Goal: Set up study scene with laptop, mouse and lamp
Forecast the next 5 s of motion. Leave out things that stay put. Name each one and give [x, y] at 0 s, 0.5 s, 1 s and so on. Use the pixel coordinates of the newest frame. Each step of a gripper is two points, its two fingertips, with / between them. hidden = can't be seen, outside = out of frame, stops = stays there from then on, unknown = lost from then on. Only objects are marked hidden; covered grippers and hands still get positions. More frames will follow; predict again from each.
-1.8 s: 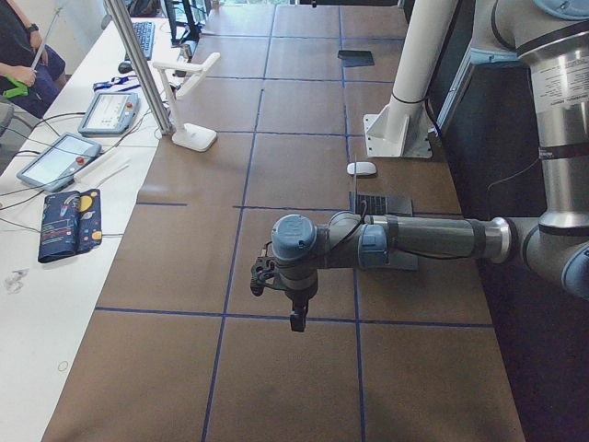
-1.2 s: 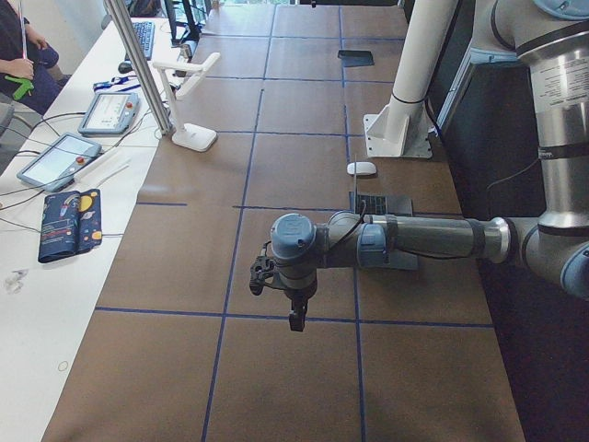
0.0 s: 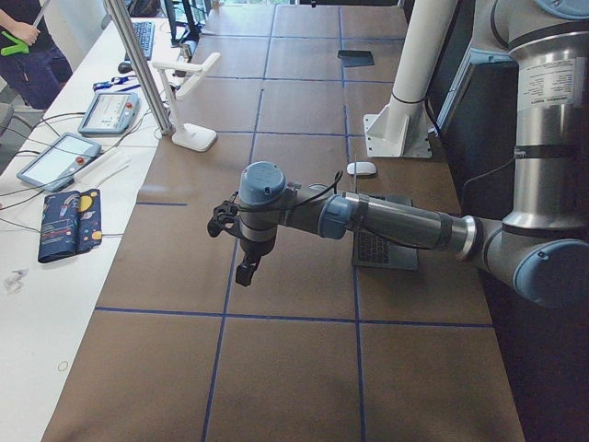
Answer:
grey open laptop: [380, 227] [380, 227] [380, 227] [380, 227] [380, 227] [380, 227] [369, 225] [353, 221] [337, 218] [311, 202] [280, 181]
robot's left gripper: [246, 274]/[263, 248] [253, 229]/[277, 213] [289, 205]/[316, 194] [318, 179]/[345, 171] [340, 175]/[367, 168] [342, 187]/[368, 183] [348, 193]/[363, 190] [340, 192]/[342, 191] [318, 184]/[319, 184] [278, 149]/[280, 149] [237, 122]/[239, 122]

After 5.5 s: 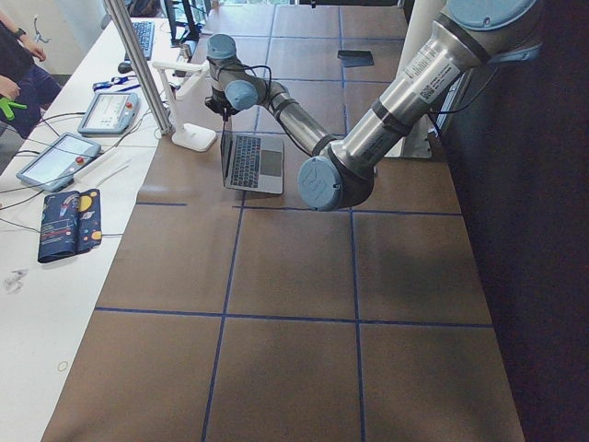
robot's left gripper: [227, 120]/[228, 120] [224, 121]/[233, 121] [211, 119]/[234, 120] [221, 147]/[248, 143] [233, 199]/[257, 185] [251, 267]/[268, 242] [270, 286]/[280, 257] [278, 289]/[285, 260] stops
robot's right gripper: [317, 7]/outside [317, 7]/outside [317, 7]/outside [317, 7]/outside [314, 10]/[310, 3] [310, 13]/[307, 6] [310, 21]/[309, 14] [316, 34]/[317, 28] [333, 48]/[334, 42] [343, 51]/[342, 44] [346, 51]/[344, 45]

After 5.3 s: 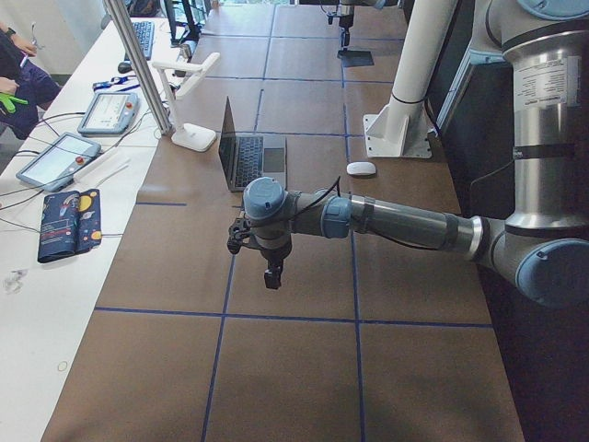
black mouse pad: [356, 58] [355, 59] [354, 60] [352, 62] [334, 74] [313, 88] [294, 99] [279, 108] [263, 116] stops
robot's left gripper: [278, 284]/[285, 254] [278, 284]/[286, 255] [279, 285]/[286, 255] [278, 284]/[286, 254] [278, 284]/[285, 254] [277, 279]/[285, 249] [277, 275]/[285, 245] [277, 275]/[285, 245] [277, 275]/[285, 245] [275, 271]/[283, 241] [273, 238]/[285, 211]
robot's right gripper: [347, 53]/[345, 47] [347, 55]/[346, 51] [346, 54]/[346, 54] [342, 55]/[342, 55] [324, 65]/[324, 65] [302, 78]/[302, 77] [280, 91]/[280, 90] [261, 99]/[261, 99] [252, 103]/[252, 103] [249, 104]/[253, 100] [253, 86]/[257, 76]

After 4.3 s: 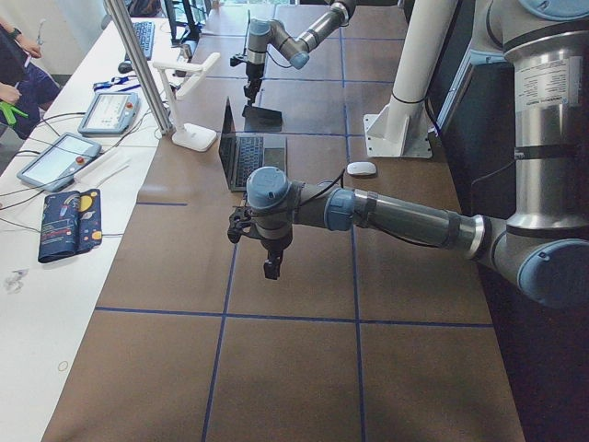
robot's left gripper: [276, 274]/[284, 244] [272, 252]/[282, 223] [283, 215]/[294, 190] [302, 188]/[310, 165] [322, 174]/[326, 153] [349, 170]/[347, 152] [355, 172]/[351, 156] [356, 172]/[352, 156] [363, 173]/[360, 157] stops
robot's right gripper: [250, 104]/[252, 102] [250, 95]/[255, 87] [261, 63]/[261, 52] [277, 29]/[273, 20] [306, 5]/outside [317, 2]/outside stops

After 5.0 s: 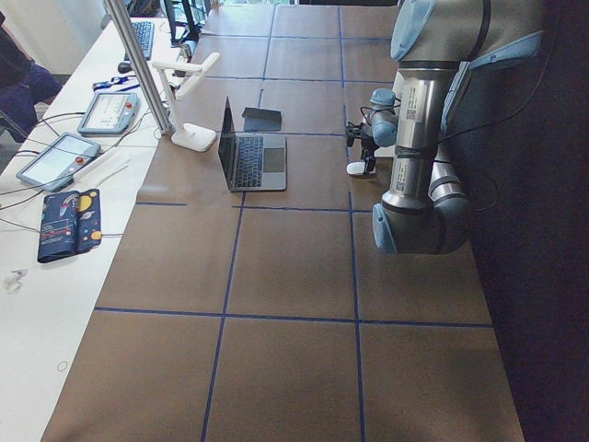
white computer mouse: [361, 168] [358, 164] [355, 159] [343, 150] [313, 135] [283, 119] [263, 109] [261, 112] stops
robot's left gripper: [366, 174]/[364, 160] [367, 174]/[365, 164] [365, 169]/[363, 158] [347, 153]/[346, 143] [312, 136]/[312, 126] [283, 122]/[284, 113] [264, 115]/[265, 106] [263, 113]/[264, 99] [268, 110]/[269, 95] [285, 122]/[287, 105] [287, 153]/[295, 136]

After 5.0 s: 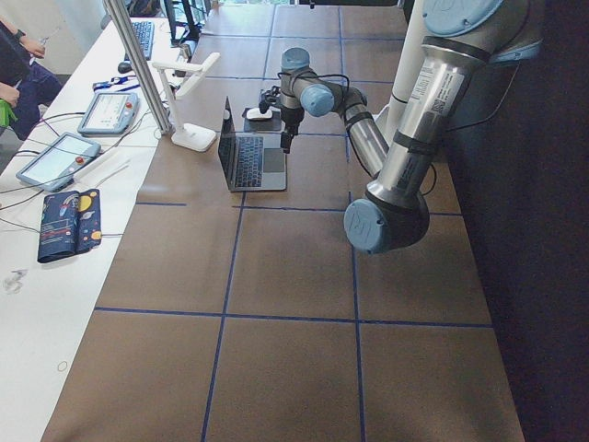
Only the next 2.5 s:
robot's left gripper: [287, 153]/[295, 136] [273, 214]/[287, 194] [274, 292]/[289, 264] [296, 325]/[306, 293] [296, 324]/[307, 293] [298, 329]/[309, 297]

